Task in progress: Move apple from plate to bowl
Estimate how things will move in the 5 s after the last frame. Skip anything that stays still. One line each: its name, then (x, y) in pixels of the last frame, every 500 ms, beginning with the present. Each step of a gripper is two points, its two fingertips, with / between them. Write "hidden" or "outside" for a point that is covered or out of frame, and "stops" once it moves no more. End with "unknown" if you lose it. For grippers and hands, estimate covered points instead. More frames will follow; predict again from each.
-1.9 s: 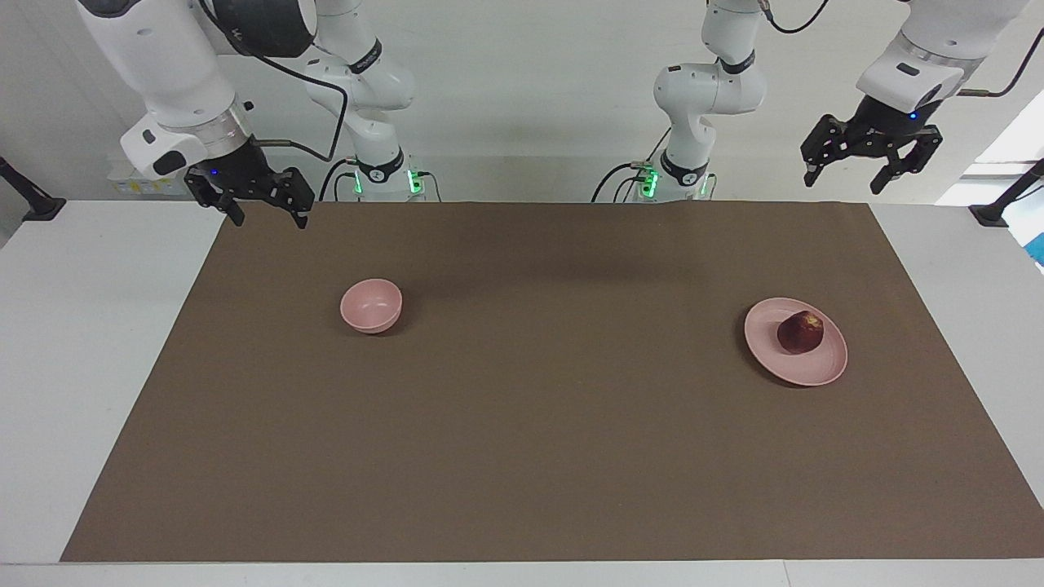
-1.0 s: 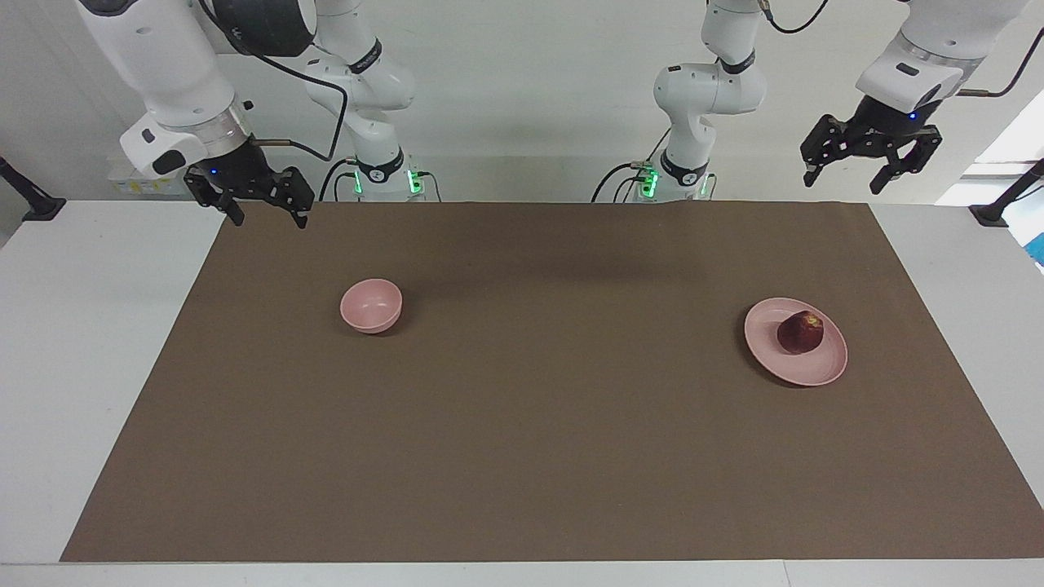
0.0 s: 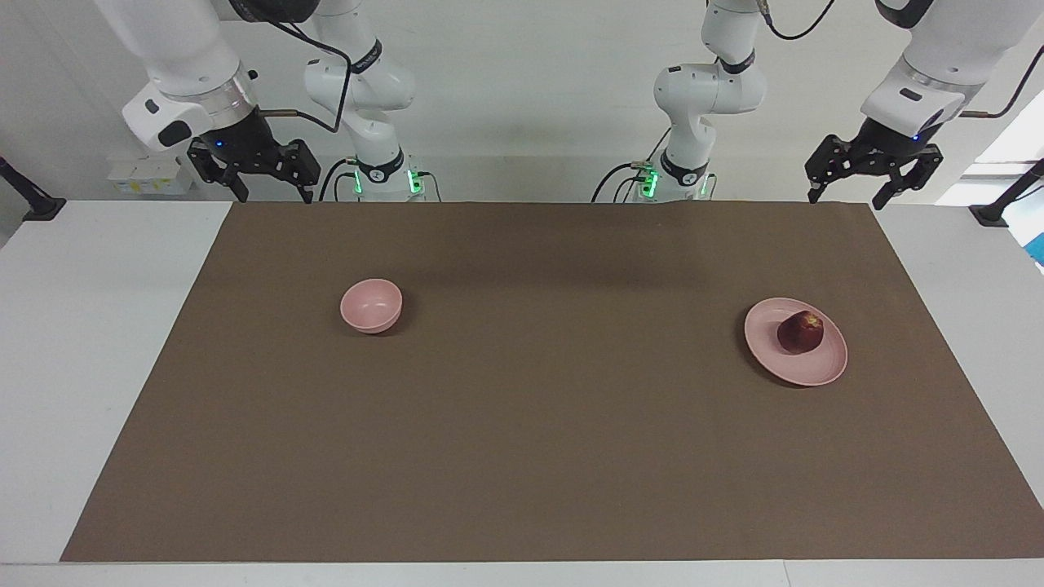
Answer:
dark red apple: (799, 331) (799, 331) (799, 331) (799, 331) (801, 332) (805, 334) (740, 315) (667, 300) (615, 290) (592, 277) (593, 276)
robot's left gripper: (814, 193)/(874, 199) (813, 244)/(868, 248) (806, 278)/(856, 281) (792, 309)/(838, 312) (792, 332)/(835, 334) (795, 335)/(825, 337) (749, 310)/(777, 317) (660, 294)/(680, 307) (596, 279)/(616, 294) (582, 268)/(602, 284) (583, 269)/(602, 285)
robot's right gripper: (250, 199)/(310, 200) (254, 207)/(314, 208) (289, 224)/(345, 226) (330, 249)/(379, 255) (378, 272)/(421, 283) (430, 266)/(466, 284) (487, 252)/(516, 275) (535, 252)/(558, 280) (565, 261)/(580, 294) (577, 261)/(589, 294) (582, 264)/(592, 290)

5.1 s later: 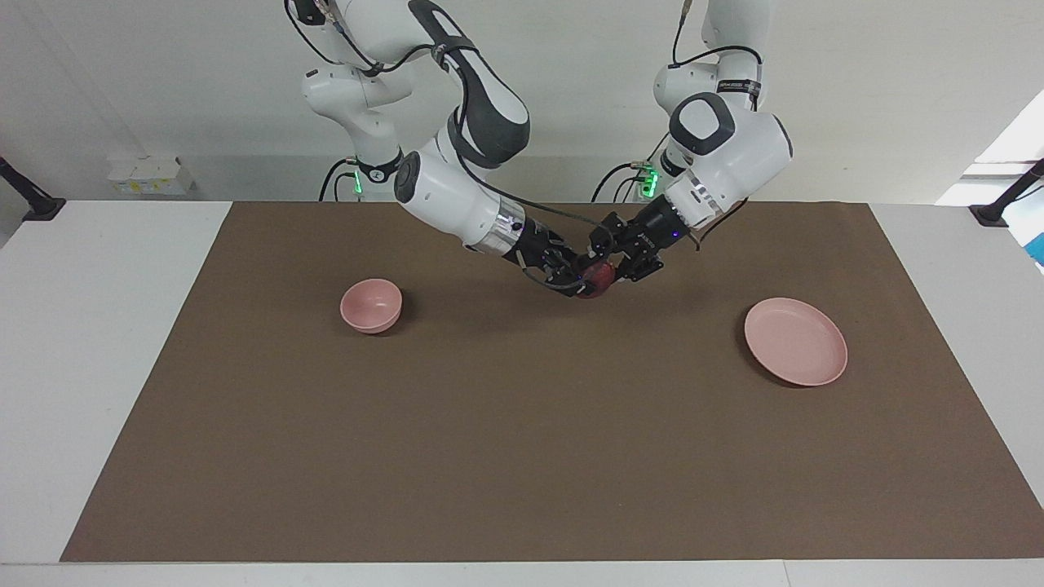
dark red apple: (594, 276) (594, 276) (583, 277) (538, 277) (499, 282) (405, 299) (369, 303) (368, 298) (374, 305) stops
robot's left gripper: (583, 269)/(602, 285) (583, 259)/(611, 283) (623, 278)/(662, 301) (666, 299)/(715, 312) (721, 276)/(775, 278) (779, 215)/(837, 215) (798, 188)/(857, 188) (805, 180)/(865, 180) stops
robot's right gripper: (582, 264)/(592, 290) (577, 267)/(587, 292) (540, 269)/(554, 291) (499, 274)/(523, 290) (450, 286)/(483, 294) (385, 300)/(422, 299) (351, 304)/(386, 300) (358, 301)/(390, 298) (354, 309)/(395, 304) (326, 299)/(376, 295) (283, 264)/(338, 264)

